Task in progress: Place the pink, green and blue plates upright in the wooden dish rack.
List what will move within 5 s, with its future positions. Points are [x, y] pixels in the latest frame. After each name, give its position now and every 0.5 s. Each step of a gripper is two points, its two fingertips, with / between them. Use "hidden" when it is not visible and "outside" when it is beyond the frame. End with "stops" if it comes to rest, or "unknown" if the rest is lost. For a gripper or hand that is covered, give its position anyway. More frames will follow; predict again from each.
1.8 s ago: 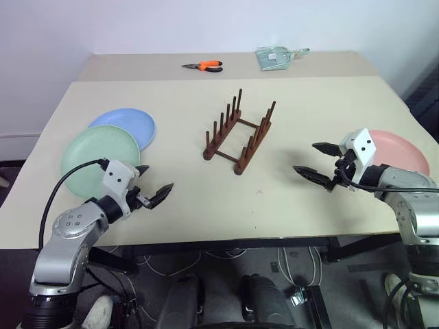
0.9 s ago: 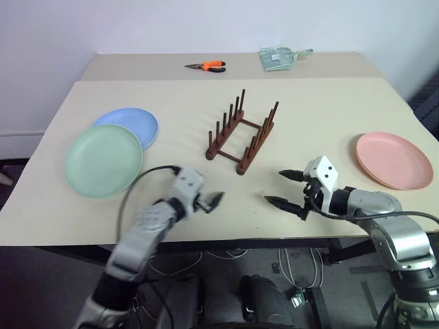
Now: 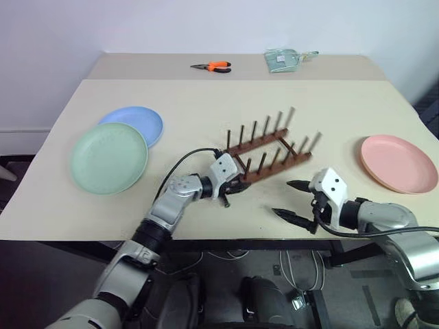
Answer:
wooden dish rack: [269, 151] [265, 154] [266, 154] [261, 140] [259, 136] [263, 136] [258, 136] [263, 135] [263, 135] [260, 135] [259, 135]
pink plate: [399, 164] [396, 162] [397, 163] [392, 161] [391, 160] [394, 161] [362, 74] [306, 80] [306, 95] [302, 105] [300, 108]
green plate: [109, 158] [106, 159] [108, 159] [105, 161] [103, 162] [106, 161] [102, 164] [105, 161] [105, 161] [102, 161] [101, 161]
blue plate: [129, 130] [126, 130] [128, 130] [125, 132] [123, 133] [126, 132] [121, 134] [125, 130] [125, 130] [122, 131] [121, 131]
left gripper: [252, 184]/[239, 171] [233, 188]/[225, 169] [242, 195]/[238, 186] [232, 170]/[230, 166] [242, 175]/[239, 170] [245, 180]/[241, 174] [233, 176]/[229, 170] [232, 173]/[228, 167] [235, 176]/[226, 163] [181, 157]/[165, 146] [96, 146]/[81, 149]
right gripper: [272, 209]/[286, 182] [280, 206]/[294, 183] [292, 190]/[296, 183] [290, 164]/[294, 161] [332, 165]/[339, 155] [364, 163]/[368, 158] [342, 89]/[346, 86] [309, 69]/[314, 68] [327, 47]/[333, 45] [307, 74]/[315, 61] [243, 158]/[251, 126]

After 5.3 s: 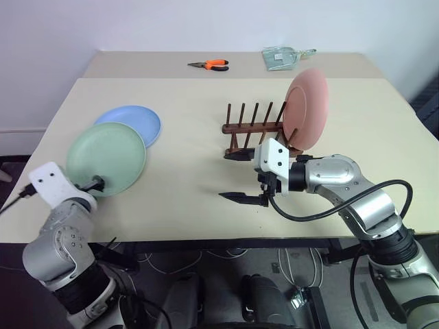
green plate: [106, 159] [129, 154] [174, 111] [208, 100] [240, 77] [279, 60] [274, 75] [269, 94] [270, 107] stops
blue plate: [126, 129] [124, 125] [120, 127] [121, 129] [120, 130] [117, 131] [115, 132] [115, 132] [118, 131] [128, 126] [157, 110]
left gripper: [96, 178]/[88, 186] [99, 172]/[97, 176] [133, 117]/[134, 124] [160, 96]/[161, 107] [166, 102]/[161, 114] [198, 157]/[183, 148] [208, 173]/[195, 162] [212, 176]/[193, 161] [171, 163]/[153, 157] [115, 142]/[106, 148] [131, 123]/[130, 128]
right gripper: [218, 194]/[224, 157] [219, 189]/[225, 150] [217, 158]/[222, 124] [220, 130]/[218, 126] [243, 103]/[244, 100] [274, 67]/[279, 65] [270, 75]/[275, 73] [261, 79]/[278, 75] [235, 98]/[256, 79] [207, 123]/[223, 86] [211, 143]/[222, 105]

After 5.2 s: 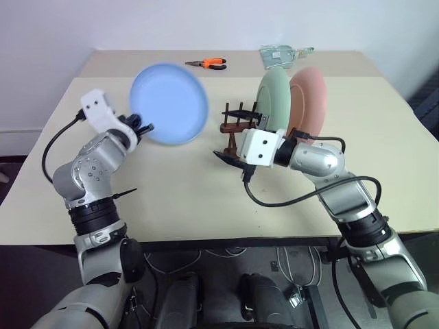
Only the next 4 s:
wooden dish rack: [261, 134] [258, 134] [257, 134] [257, 134] [251, 134] [257, 134] stops
pink plate: [303, 108] [299, 107] [298, 107] [298, 107] [291, 106] [298, 108] stops
green plate: [272, 108] [269, 107] [268, 107] [268, 107] [261, 106] [267, 108] stops
blue plate: [169, 104] [196, 89] [202, 85] [206, 82] [204, 70] [217, 38] [225, 76] [230, 97] [234, 110]
left gripper: [138, 115]/[139, 120] [161, 101]/[162, 105] [165, 97]/[166, 102] [167, 94]/[169, 98] [95, 44]/[100, 70] [175, 152]/[160, 144] [202, 173]/[188, 162] [203, 175]/[189, 165] [202, 177]/[189, 167]
right gripper: [213, 151]/[222, 113] [215, 134]/[217, 106] [220, 137]/[219, 106] [221, 135]/[220, 119] [214, 123]/[213, 120] [209, 54]/[217, 51] [220, 79]/[226, 77] [224, 78]/[238, 71] [236, 81]/[254, 63]

